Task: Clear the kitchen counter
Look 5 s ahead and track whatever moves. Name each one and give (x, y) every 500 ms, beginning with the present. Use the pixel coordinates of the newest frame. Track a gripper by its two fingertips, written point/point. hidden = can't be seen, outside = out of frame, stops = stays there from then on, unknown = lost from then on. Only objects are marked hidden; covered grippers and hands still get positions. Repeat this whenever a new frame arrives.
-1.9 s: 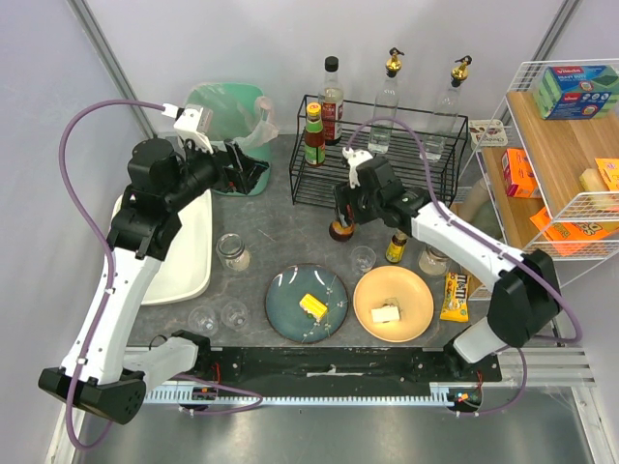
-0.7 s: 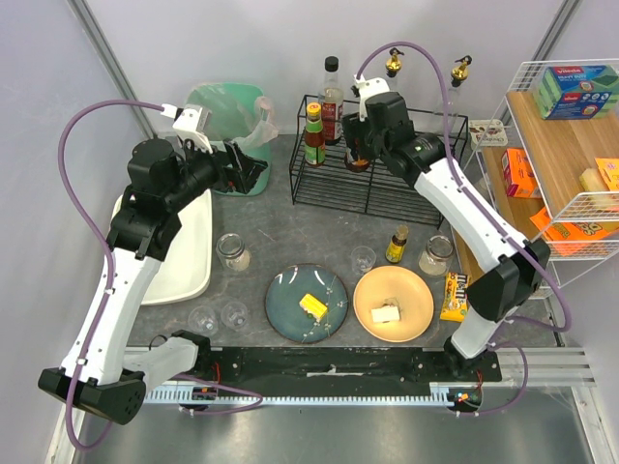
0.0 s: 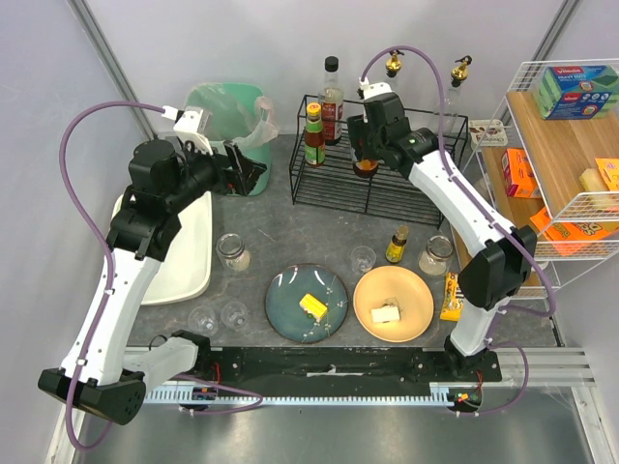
small yellow-label bottle: (397, 244) (397, 244) (397, 244) (397, 244) (397, 244) (397, 244) (396, 243) (397, 217) (404, 173) (416, 163) (419, 164)
robot's right gripper: (358, 149)/(384, 144) (357, 147)/(382, 143) (357, 141)/(390, 136) (373, 153)/(409, 147) (389, 229)/(418, 224) (392, 240)/(410, 238) (394, 232)/(405, 231) (394, 215)/(405, 214) (404, 160)/(416, 159) (418, 153)/(430, 153) (419, 152)/(430, 152)

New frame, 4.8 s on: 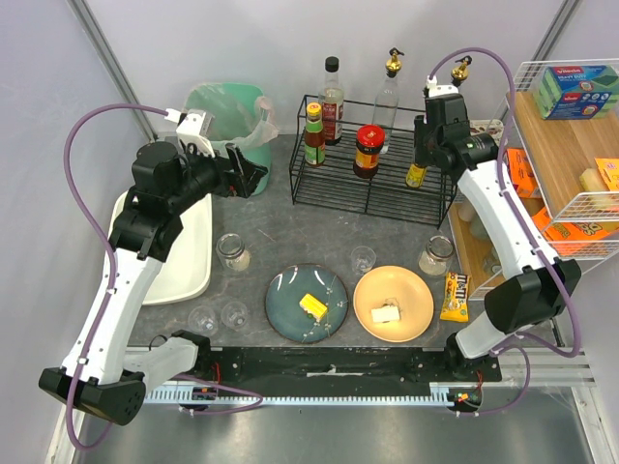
robot's left gripper: (236, 162)/(265, 168) (236, 163)/(265, 169) (236, 163)/(265, 169) (236, 163)/(265, 169) (233, 166)/(263, 171) (207, 163)/(240, 168) (171, 192)/(207, 195) (181, 210)/(214, 213) (188, 213)/(220, 216) (198, 220)/(229, 224) (202, 222)/(232, 227)
robot's right gripper: (419, 153)/(431, 153) (414, 150)/(434, 150) (410, 148)/(443, 146) (400, 144)/(434, 140) (336, 190)/(363, 170) (262, 244)/(286, 220) (225, 266)/(252, 245) (226, 266)/(252, 248) (225, 261)/(249, 247) (263, 248)/(289, 238) (296, 230)/(323, 227)

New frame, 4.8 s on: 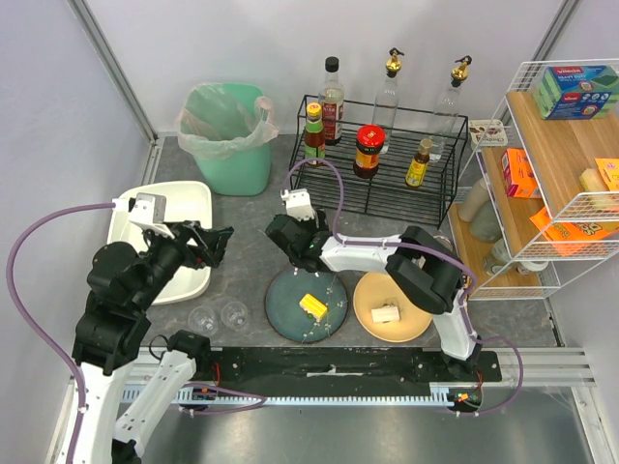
robot's right gripper: (293, 231)/(320, 226) (301, 234)/(331, 231) (302, 236)/(331, 233) (300, 235)/(326, 232) (300, 230)/(327, 227) (312, 215)/(339, 214) (320, 209)/(346, 210) (319, 199)/(345, 201) (320, 190)/(346, 195) stops

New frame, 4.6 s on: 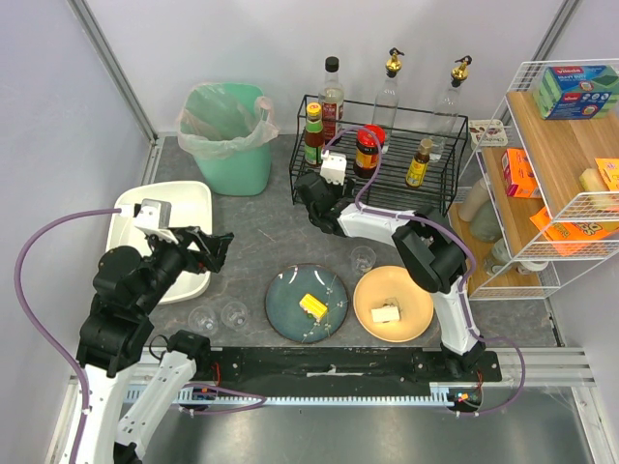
robot's left gripper: (201, 227)/(231, 232) (200, 226)/(231, 231) (201, 226)/(231, 231) (220, 233)/(247, 240) (231, 230)/(257, 238) stops
robot's right gripper: (319, 188)/(346, 193) (317, 190)/(347, 193) (321, 189)/(353, 190) (371, 217)/(407, 216) (419, 240)/(454, 249) (427, 250)/(459, 264) (422, 249)/(451, 261) (401, 244)/(428, 250) (384, 248)/(416, 251) (384, 252)/(415, 253) (384, 245)/(415, 246)

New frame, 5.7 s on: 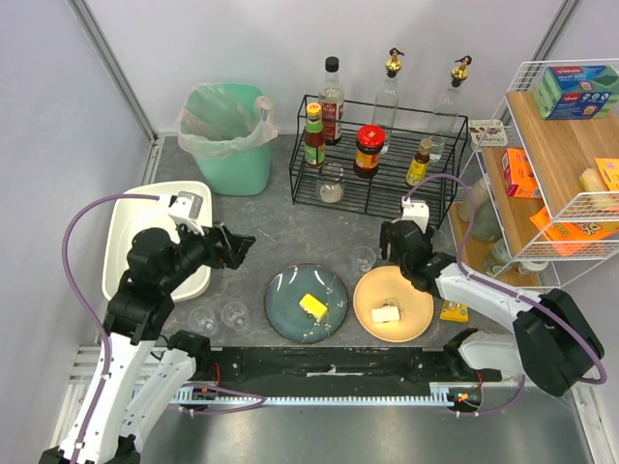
robot's left gripper: (227, 231)/(253, 237) (227, 231)/(253, 237) (226, 232)/(253, 238) (225, 231)/(252, 237) (224, 231)/(251, 236) (224, 232)/(251, 238) (223, 232)/(250, 237) (222, 232)/(249, 237) (224, 233)/(251, 238) (239, 237)/(263, 243) (243, 239)/(266, 246)
robot's right gripper: (386, 244)/(414, 246) (385, 234)/(413, 236) (383, 223)/(411, 225) (385, 212)/(412, 215) (384, 202)/(411, 207) (383, 199)/(410, 204) (381, 200)/(411, 205) (380, 193)/(411, 198) (372, 214)/(403, 213) (347, 240)/(373, 229) (308, 262)/(327, 245)

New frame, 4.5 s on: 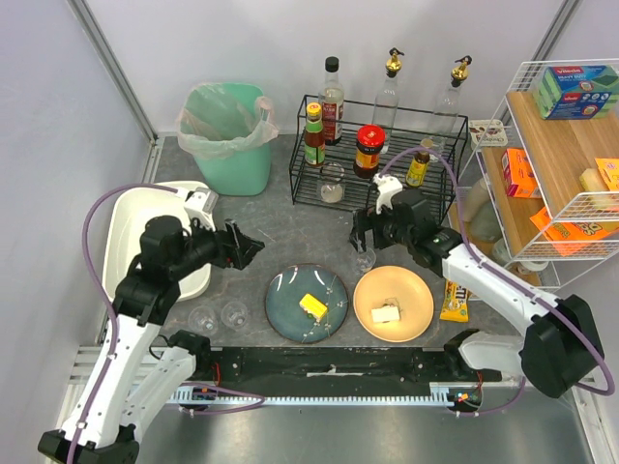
dark teal plate: (307, 304) (307, 304) (307, 304) (306, 305) (300, 309) (293, 292) (288, 275) (283, 260) (279, 253) (269, 243) (259, 233)
yellow food piece: (313, 306) (313, 306) (313, 306) (312, 308) (306, 312) (296, 297) (290, 281) (285, 267) (279, 260) (270, 250) (260, 241)
robot's left gripper: (239, 237)/(263, 243) (243, 239)/(266, 245) (242, 241)/(265, 248) (242, 241)/(265, 248) (241, 241)/(264, 248) (241, 241)/(264, 248) (238, 240)/(262, 246) (233, 237)/(258, 241) (231, 236)/(256, 240) (210, 235)/(237, 233) (200, 240)/(222, 232)
robot's right gripper: (348, 239)/(375, 228) (309, 261)/(328, 244) (303, 271)/(311, 259) (304, 277)/(307, 272) (305, 275)/(305, 275) (307, 261)/(307, 261) (308, 246)/(308, 246) (306, 231)/(306, 231) (304, 226)/(304, 226) (291, 223)/(291, 223) (291, 213)/(291, 213)

